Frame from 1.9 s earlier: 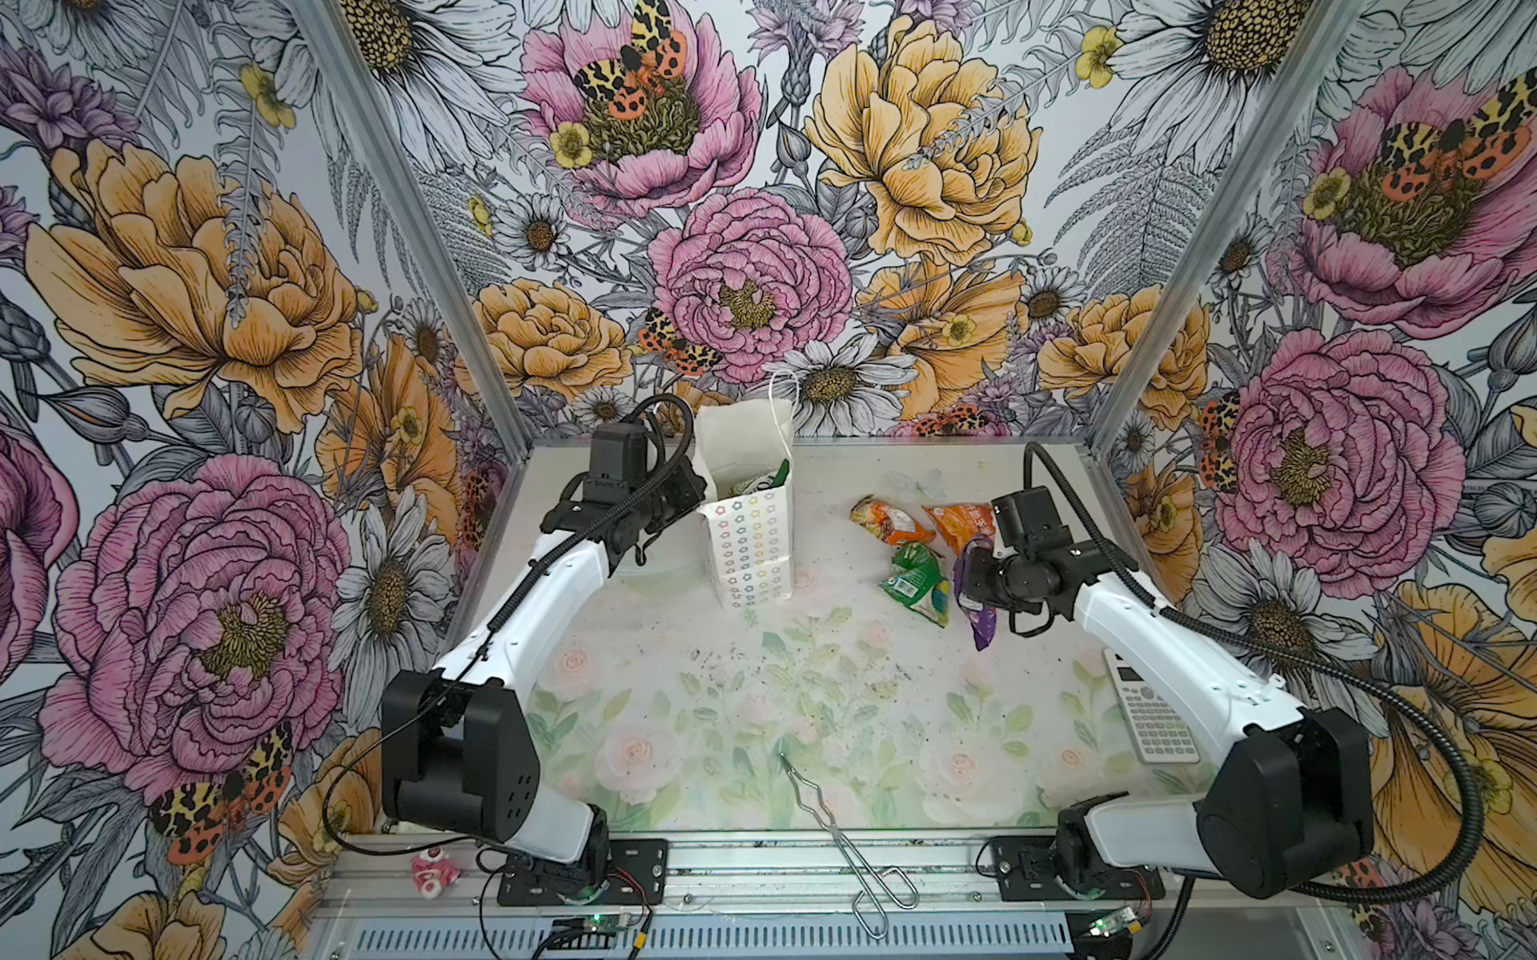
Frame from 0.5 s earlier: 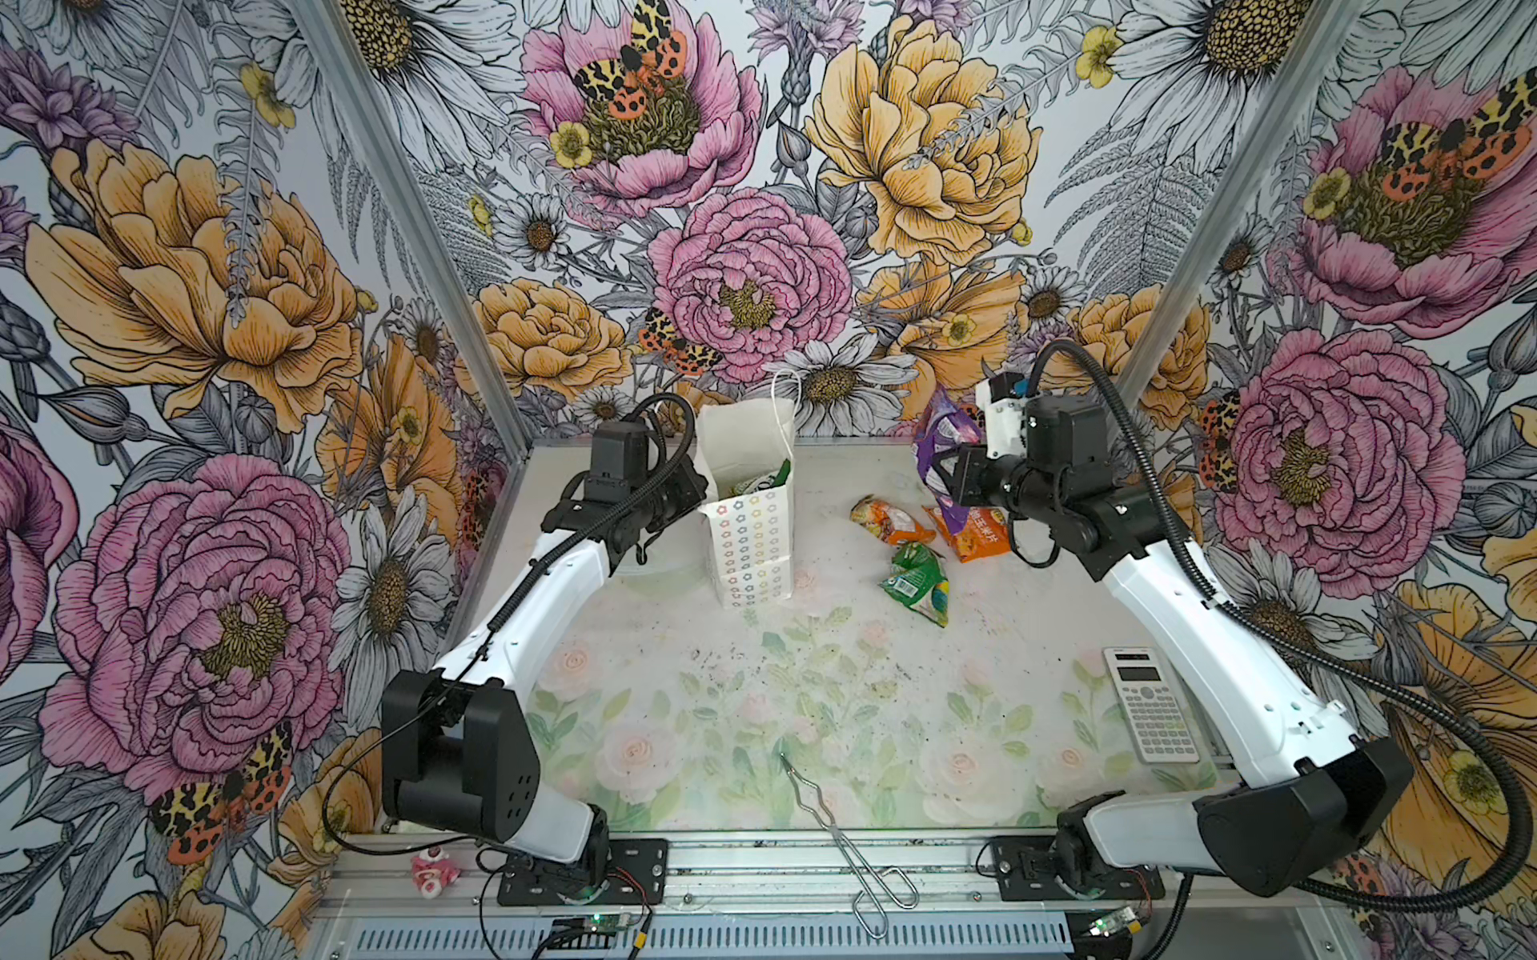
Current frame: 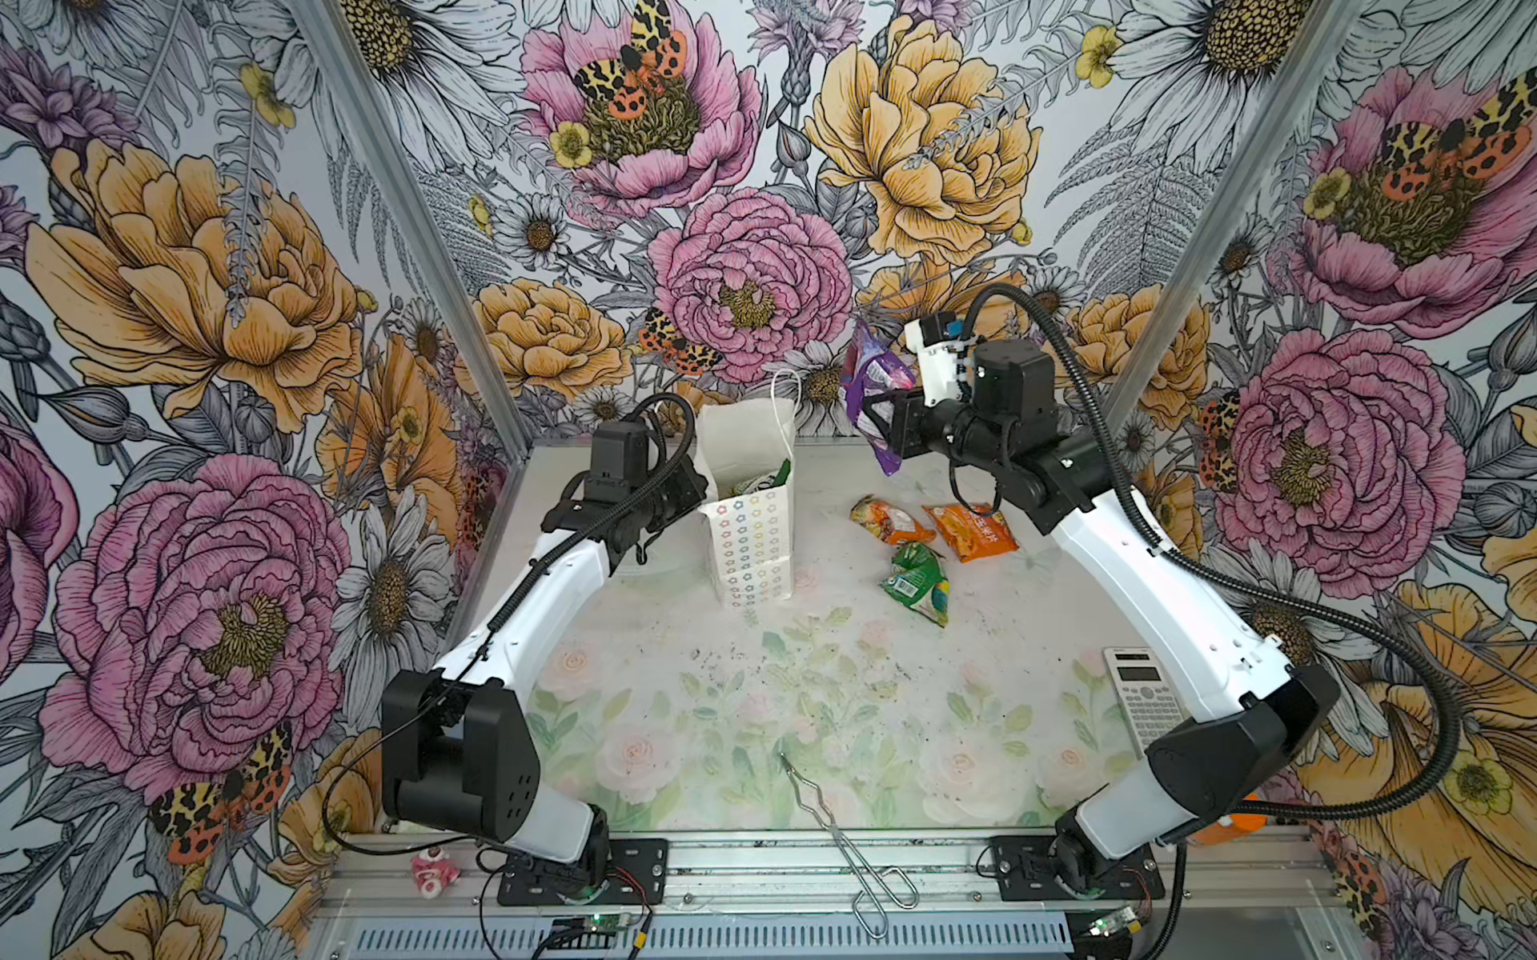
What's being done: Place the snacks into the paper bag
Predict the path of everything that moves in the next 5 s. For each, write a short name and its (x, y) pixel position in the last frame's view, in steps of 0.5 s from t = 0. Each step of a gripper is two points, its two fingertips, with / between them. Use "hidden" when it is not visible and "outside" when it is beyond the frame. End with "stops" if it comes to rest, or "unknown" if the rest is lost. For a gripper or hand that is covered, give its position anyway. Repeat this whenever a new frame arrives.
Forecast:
purple snack packet: (874, 398) (797, 374) (745, 389) (737, 406) (745, 415) (748, 433) (753, 450) (756, 463) (758, 472) (750, 496) (747, 504)
robot's right gripper: (865, 403)/(880, 400) (785, 380)/(799, 375) (735, 389)/(747, 384) (726, 403)/(738, 398) (732, 415)/(745, 410) (740, 443)/(753, 438) (747, 455)/(761, 449) (748, 469)/(762, 463) (753, 472)/(769, 466) (753, 468)/(779, 458) (761, 461)/(790, 448)

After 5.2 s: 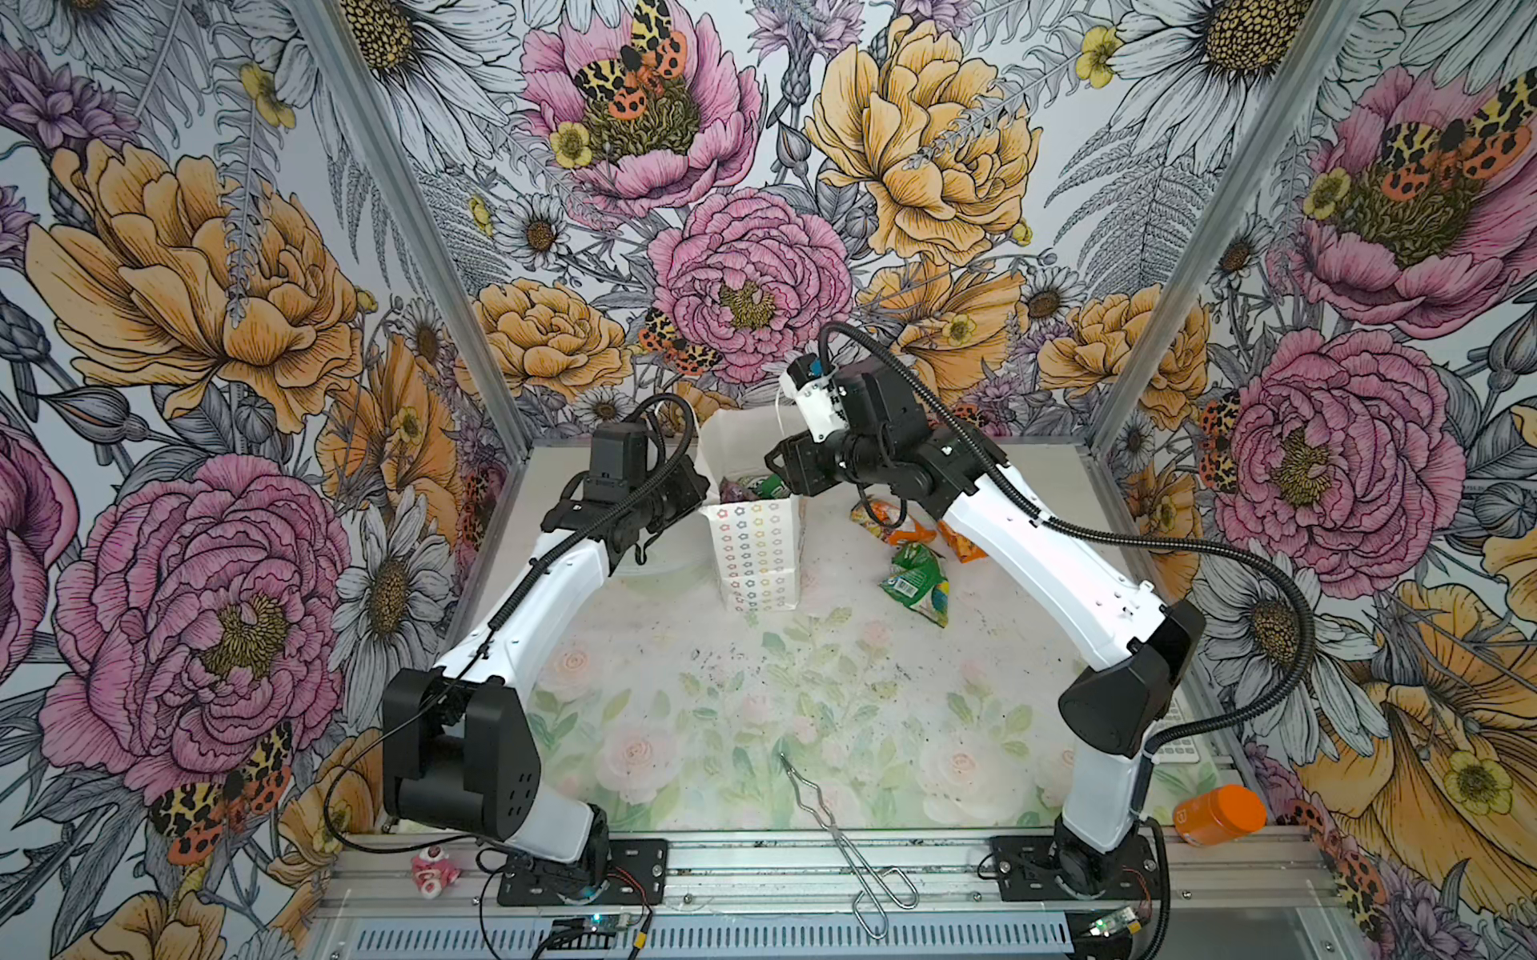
robot's right gripper: (769, 460)/(799, 447) (817, 490)/(854, 473) (866, 529)/(911, 510) (875, 545)/(941, 523) (911, 534)/(981, 520) (933, 538)/(998, 548) (901, 541)/(959, 555) (897, 560)/(954, 573) (889, 569)/(944, 582) (885, 579)/(935, 593) (894, 585)/(926, 594)

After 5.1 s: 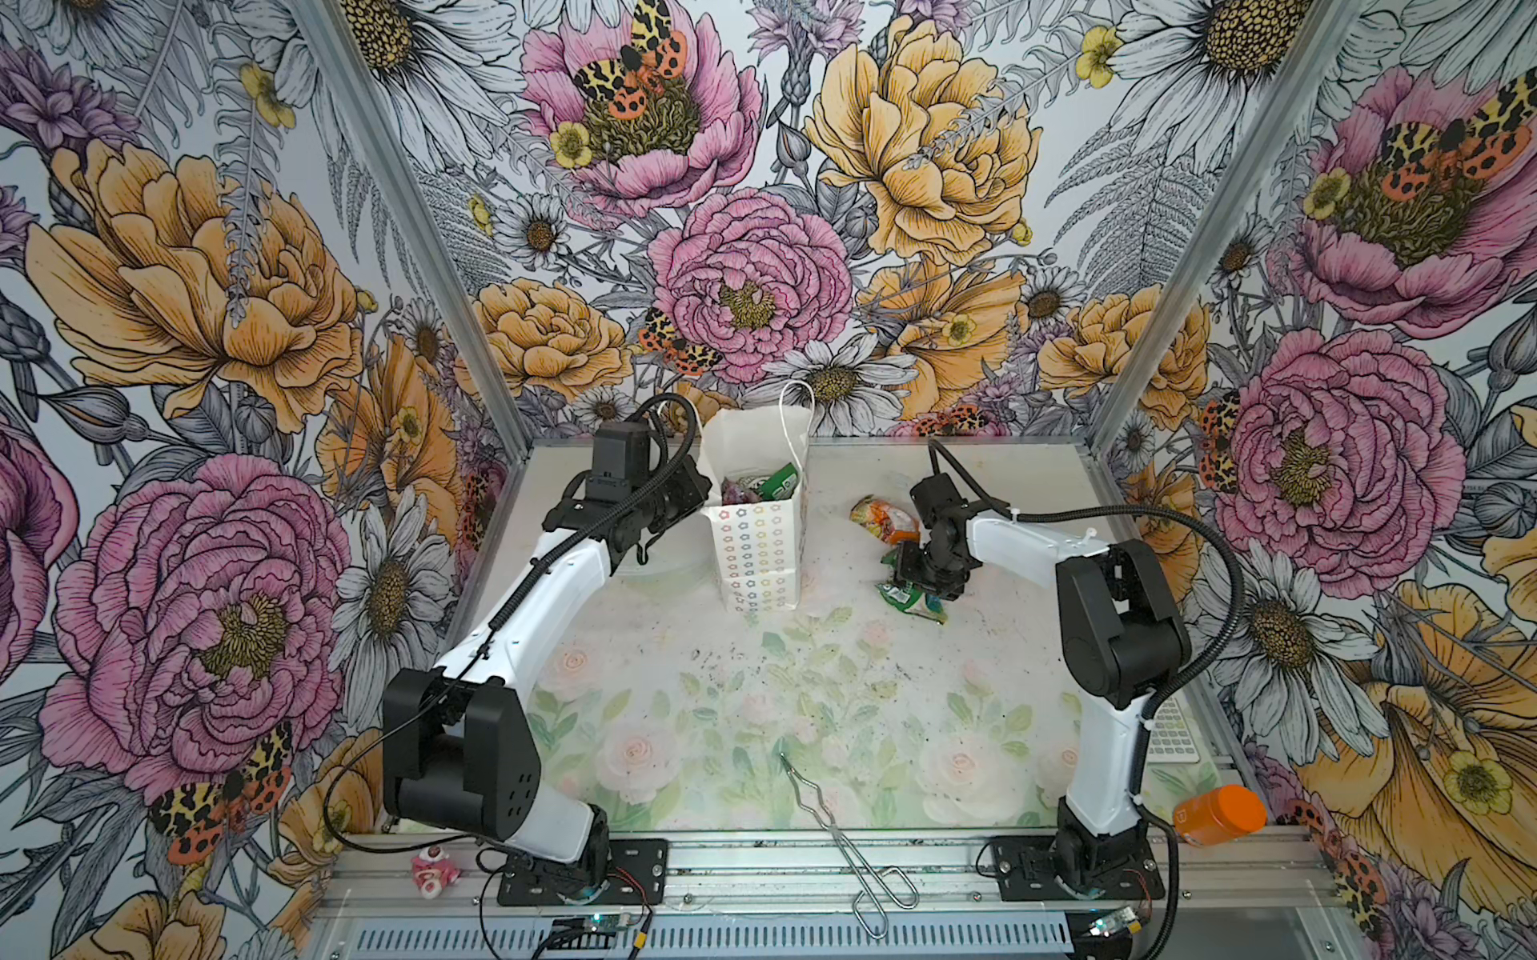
green snack packet: (913, 583) (916, 574) (919, 541) (913, 486) (864, 425) (781, 397) (745, 407) (739, 429) (747, 446) hidden hidden
robot's right gripper: (895, 585)/(926, 594) (900, 581)/(923, 587) (904, 551)/(924, 556) (903, 488)/(924, 491) (850, 424)/(872, 422) (760, 396)/(780, 391) (715, 410)/(735, 407) (720, 425)/(742, 422) (738, 451)/(761, 448) (750, 458)/(774, 454) (751, 462)/(781, 458)

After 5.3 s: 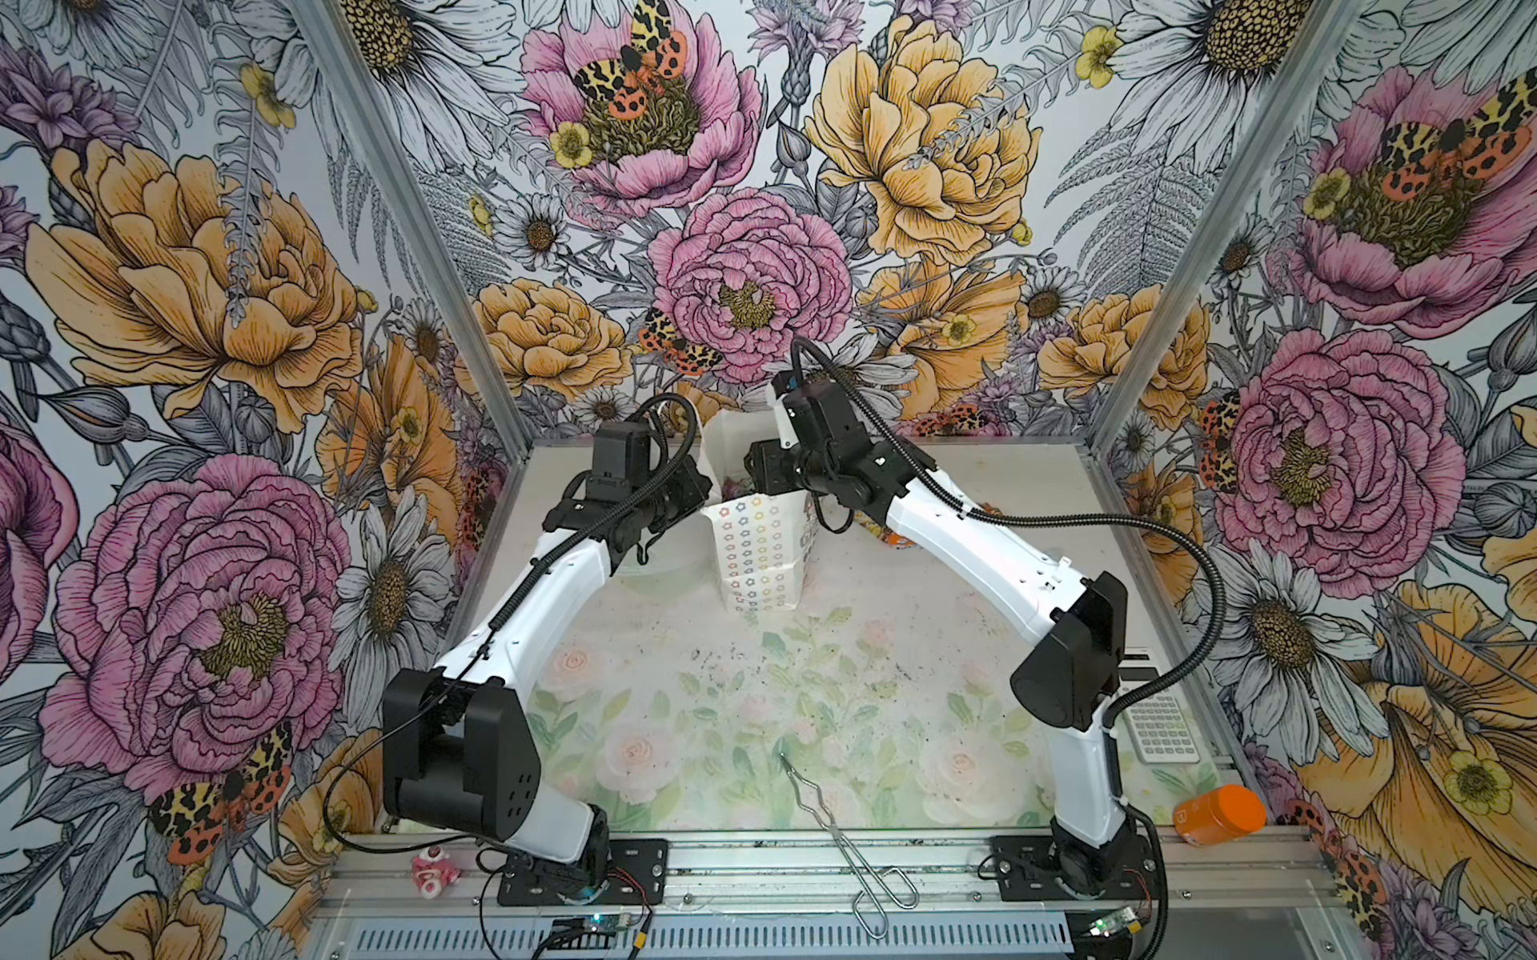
robot's right gripper: (749, 460)/(783, 454) (755, 443)/(792, 431) (811, 459)/(865, 435) (898, 452)/(963, 441) (926, 453)/(993, 455) (918, 471)/(979, 477) (898, 471)/(952, 481) (888, 479)/(939, 490) (894, 495)/(945, 505) (898, 506)/(949, 514) (899, 520)/(950, 525)

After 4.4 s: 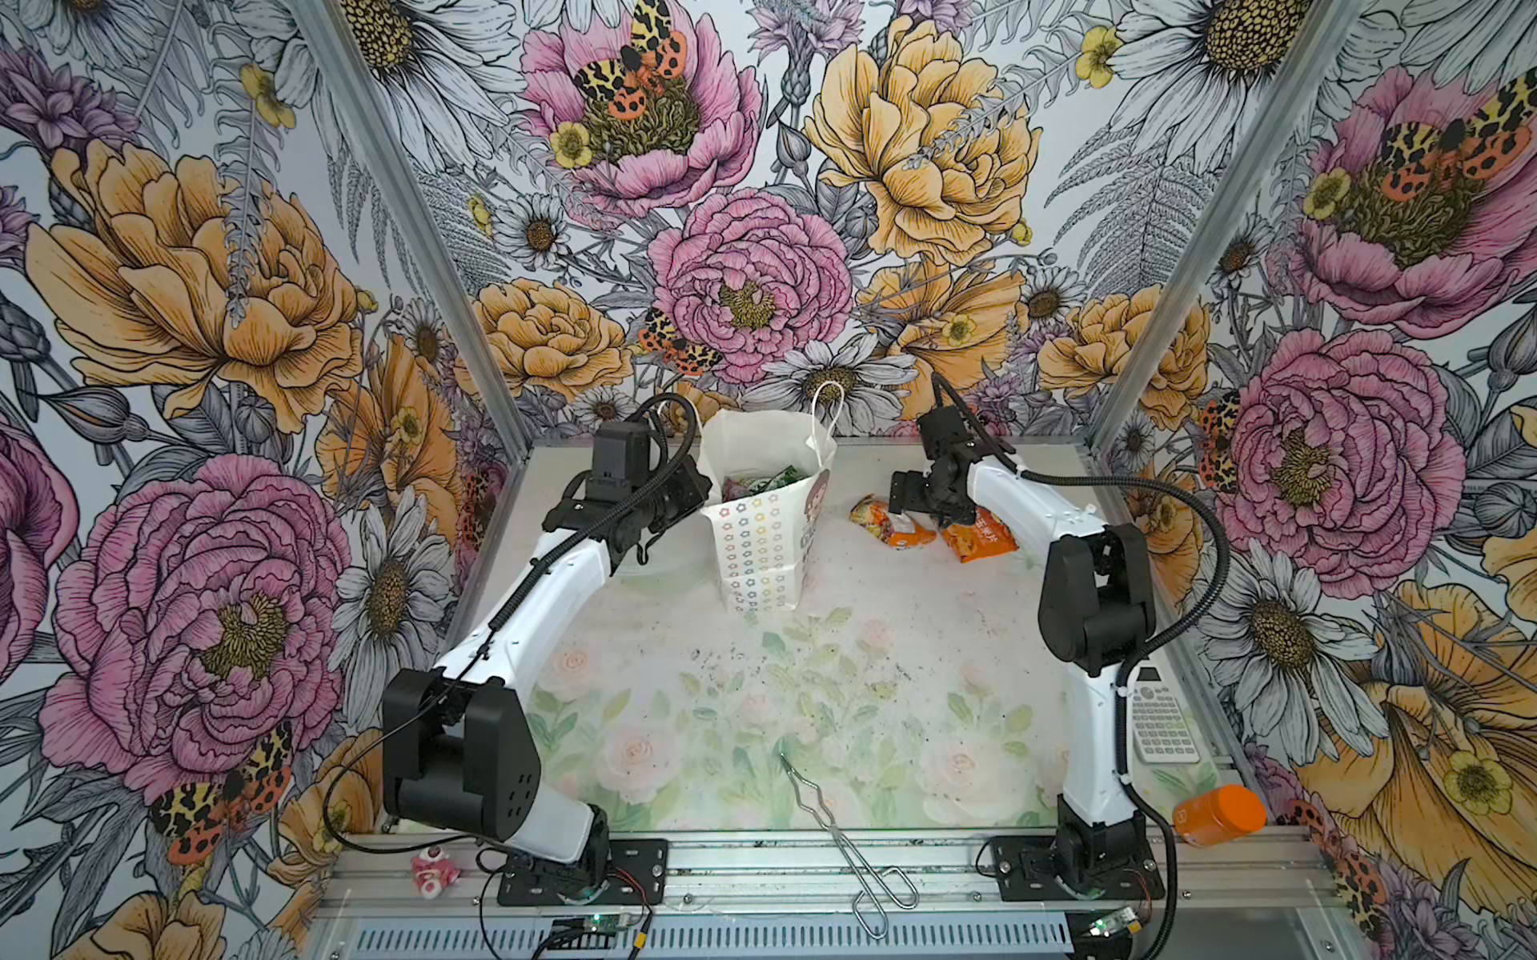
robot's right gripper: (898, 505)/(949, 513) (900, 517)/(950, 523) (896, 526)/(946, 529) (892, 531)/(942, 533) (890, 535)/(940, 536) (888, 534)/(938, 532) (881, 528)/(930, 517) (874, 524)/(922, 505) (869, 523)/(912, 498) (875, 546)/(910, 514) (874, 558)/(907, 526)

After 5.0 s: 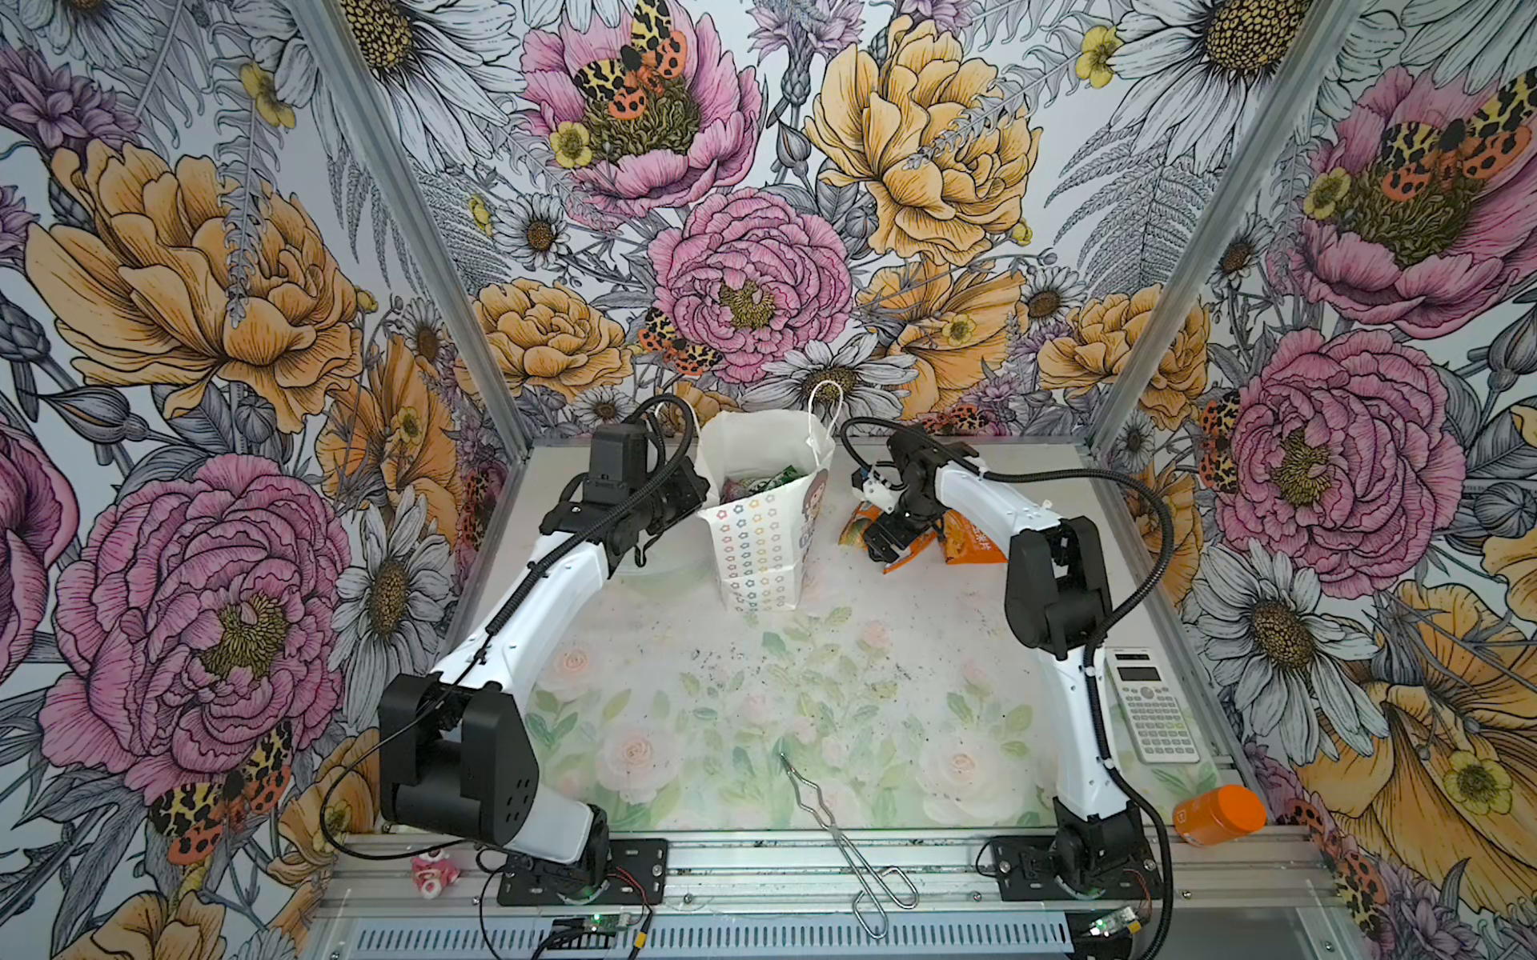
multicoloured orange snack packet: (889, 535) (889, 535) (892, 533) (893, 524) (895, 472) (898, 407) (835, 390) (757, 386) (745, 406) (747, 422) (747, 442)
robot's right gripper: (874, 558)/(907, 526) (874, 556)/(905, 530) (882, 555)/(902, 540) (882, 543)/(899, 535) (885, 497)/(903, 492) (889, 418)/(908, 415) (815, 381)/(835, 371) (747, 398)/(765, 386) (740, 423)/(758, 413) (742, 433)/(760, 423) (749, 454)/(766, 441)

